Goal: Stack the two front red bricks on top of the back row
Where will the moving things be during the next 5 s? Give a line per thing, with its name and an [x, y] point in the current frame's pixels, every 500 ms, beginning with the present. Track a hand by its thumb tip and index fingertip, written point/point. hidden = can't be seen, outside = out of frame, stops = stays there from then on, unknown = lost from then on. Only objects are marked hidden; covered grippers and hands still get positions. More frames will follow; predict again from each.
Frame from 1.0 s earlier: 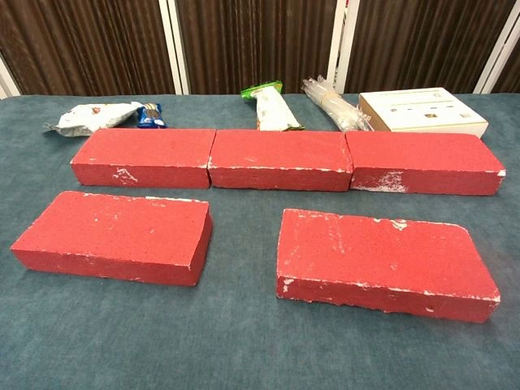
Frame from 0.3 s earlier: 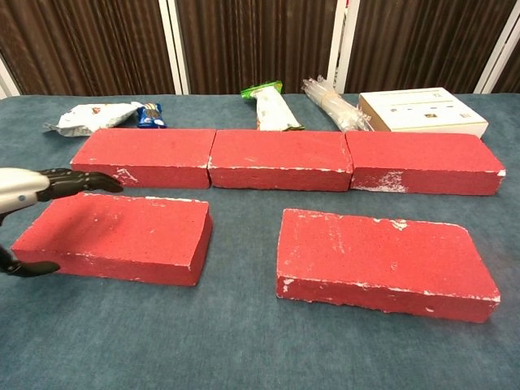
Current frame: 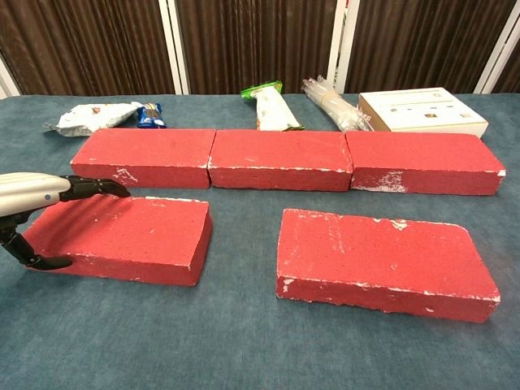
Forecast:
red foam brick: [115, 237] [123, 233] [128, 223] [132, 161] [159, 113] [196, 124] [201, 132] stops
left robot hand: [71, 262]/[130, 195] [82, 256]/[136, 193] [87, 248]/[139, 179] [91, 195]/[131, 117] [133, 139]/[152, 68] [171, 145]/[194, 85] [175, 153]/[202, 95] [174, 155]/[201, 99] [174, 153]/[202, 100] [169, 155]/[201, 101] [114, 167]/[150, 107]

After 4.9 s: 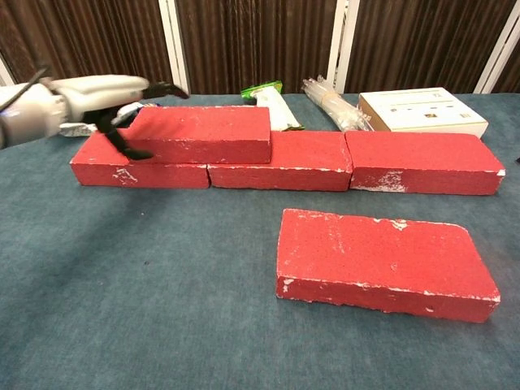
red foam brick: [383, 264] [383, 264] [382, 264] [381, 265] [365, 175] [366, 112] [358, 118] [348, 132] [345, 135] stops
left robot hand: [152, 155]/[188, 97] [0, 203]/[37, 138] outside outside outside outside outside outside outside outside outside
right robot hand: outside [461, 311]/[410, 200] [397, 306]/[359, 209] [377, 304]/[344, 217] [365, 214]/[332, 130] [365, 142]/[337, 77] [357, 143]/[332, 88] [348, 155]/[323, 103] [345, 159]/[320, 106] stops

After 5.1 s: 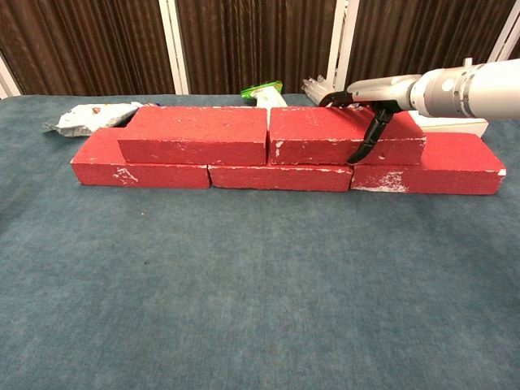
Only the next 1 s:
right robot hand: [348, 162]/[319, 106] [349, 163]/[319, 106] [354, 153]/[329, 97]

